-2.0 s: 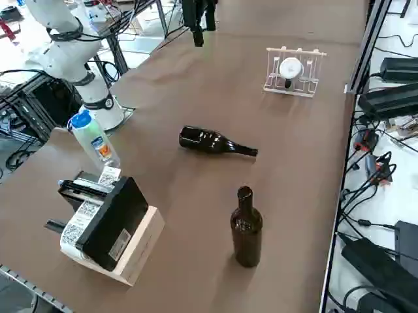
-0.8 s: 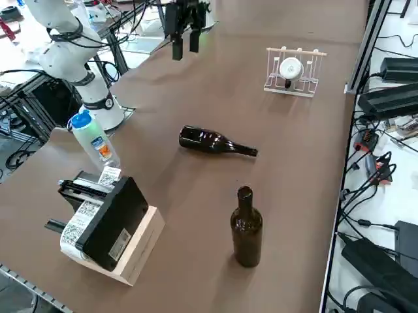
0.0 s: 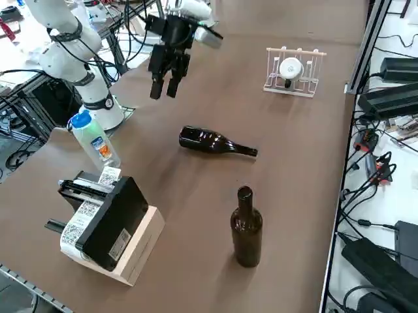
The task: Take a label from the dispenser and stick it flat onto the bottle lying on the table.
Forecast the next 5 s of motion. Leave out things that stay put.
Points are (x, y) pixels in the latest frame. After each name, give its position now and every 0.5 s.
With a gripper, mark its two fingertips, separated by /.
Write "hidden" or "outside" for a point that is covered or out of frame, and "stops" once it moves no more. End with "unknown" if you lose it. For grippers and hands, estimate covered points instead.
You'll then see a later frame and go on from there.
gripper: (154, 97)/(171, 96) (140, 133)/(155, 132) (119, 156)/(133, 154) (113, 163)/(128, 162) (108, 169)/(123, 168) (106, 174)/(120, 172) (106, 174)/(118, 173) (107, 176)/(117, 175) (106, 177)/(115, 176) (108, 177)/(113, 177) (110, 177)/(111, 177)

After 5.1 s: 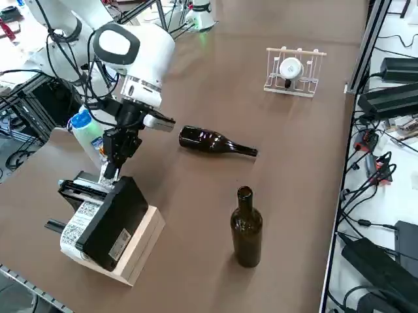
white printed label: (109, 175) (107, 173) (106, 170) (106, 164) (109, 156) (112, 148) (126, 146) (140, 145) (152, 143) (157, 143) (165, 137)
white label backing strip: (86, 215) (86, 214) (87, 212) (89, 208) (91, 204) (93, 200) (97, 198) (101, 196) (105, 194) stops
gripper: (110, 177)/(110, 177) (108, 175)/(108, 175) (105, 171)/(105, 171) (101, 166)/(102, 166) (96, 159)/(96, 159) (112, 149)/(112, 149) (133, 146)/(134, 146) (145, 144)/(145, 144) (153, 145)/(154, 145) (158, 144)/(158, 144) (167, 135)/(168, 135)

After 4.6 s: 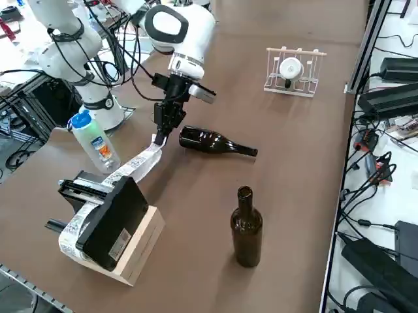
white printed label: (159, 143) (167, 134) (174, 126) (182, 118) (189, 112) (192, 113) (195, 114) (197, 117) (197, 120) stops
white label backing strip: (107, 193) (106, 193) (106, 193) (102, 197) (97, 205) stops
gripper: (160, 144)/(161, 144) (170, 132)/(170, 132) (177, 125)/(178, 125) (187, 113)/(187, 113) (192, 109)/(192, 109) (202, 109)/(202, 109) (201, 110)/(201, 110) (199, 116)/(199, 116) (199, 118)/(199, 118) stops

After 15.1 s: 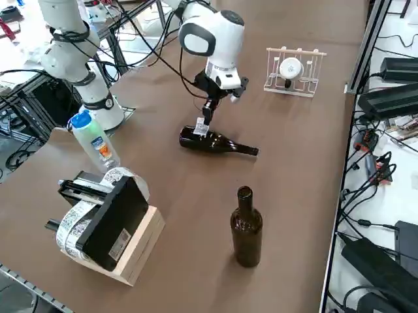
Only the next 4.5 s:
gripper: (207, 123)/(208, 121) (208, 124)/(209, 122) (208, 126)/(209, 124) (208, 127)/(209, 125) (208, 128)/(209, 126) (208, 129)/(209, 127) (209, 131)/(210, 129) (218, 124)/(220, 122) (224, 113)/(227, 111) (221, 97)/(226, 94)

